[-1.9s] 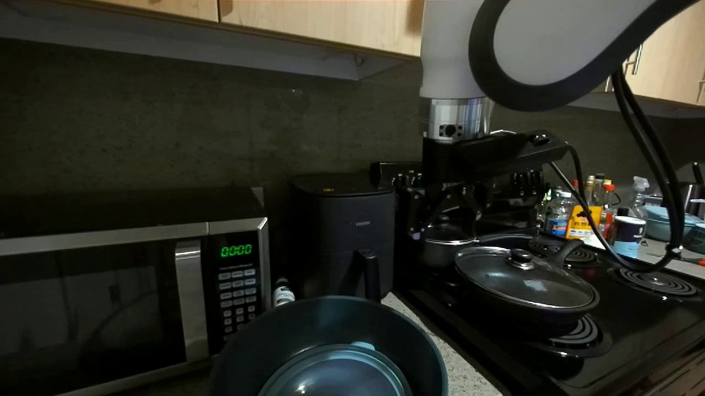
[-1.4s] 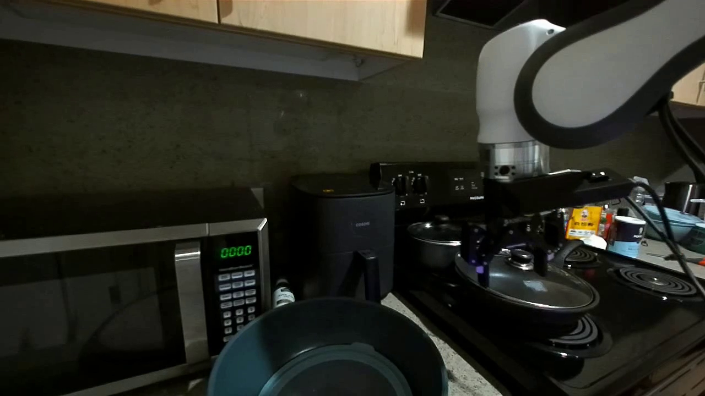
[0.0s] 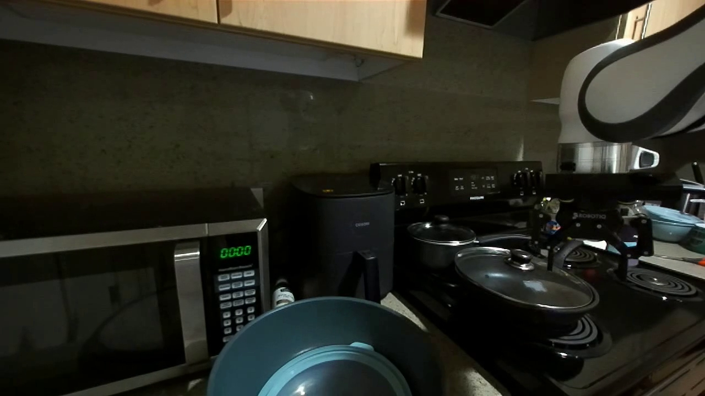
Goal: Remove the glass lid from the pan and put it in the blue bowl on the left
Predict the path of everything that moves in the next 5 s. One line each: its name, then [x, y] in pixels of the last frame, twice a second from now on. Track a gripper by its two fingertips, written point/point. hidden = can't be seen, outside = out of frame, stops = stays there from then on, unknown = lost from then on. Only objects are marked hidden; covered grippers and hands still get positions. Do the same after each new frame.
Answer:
black robot gripper: [550, 270]/[622, 276] [542, 265]/[612, 271] [535, 261]/[601, 266] [527, 256]/[588, 259] [518, 256]/[570, 256] [503, 257]/[550, 258] [499, 260]/[544, 262] [503, 266]/[548, 268] [503, 264]/[547, 267] [502, 263]/[545, 265] [503, 260]/[538, 263]

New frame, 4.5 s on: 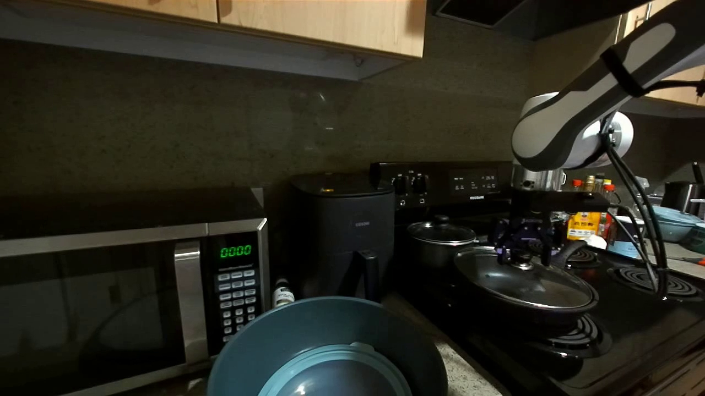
glass lid: [527, 278] [527, 278] [528, 277] [533, 279] [541, 267] [554, 252] [531, 256] [509, 259] [481, 260] [436, 258] [382, 269]
black robot gripper: [502, 263]/[545, 265] [503, 260]/[538, 262] [509, 259]/[534, 261] [514, 259]/[536, 261] [522, 248]/[546, 250] [532, 230]/[561, 232] [509, 235]/[536, 233] [486, 239]/[511, 233] [459, 240]/[482, 232] [415, 239]/[435, 229] [363, 249]/[380, 238]

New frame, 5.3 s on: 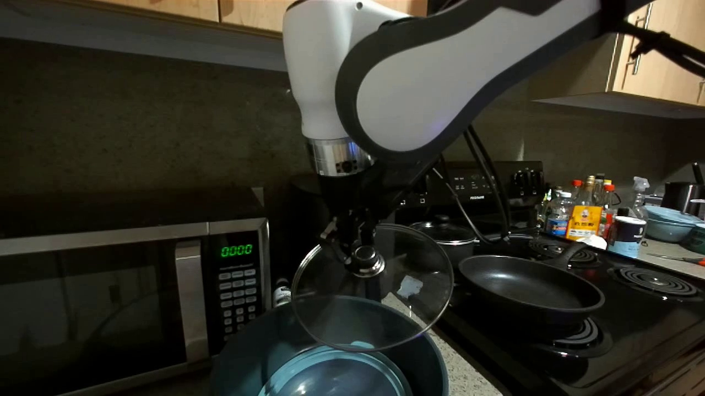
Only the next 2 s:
glass lid: [372, 286] [350, 319] [312, 362] [311, 378] [311, 378]
large blue bowl: [328, 369] [321, 368] [306, 367] stops
black robot gripper: [354, 266]/[369, 254] [331, 300]/[348, 283] [292, 350]/[311, 326] [284, 333]/[305, 289] [283, 329]/[305, 284]

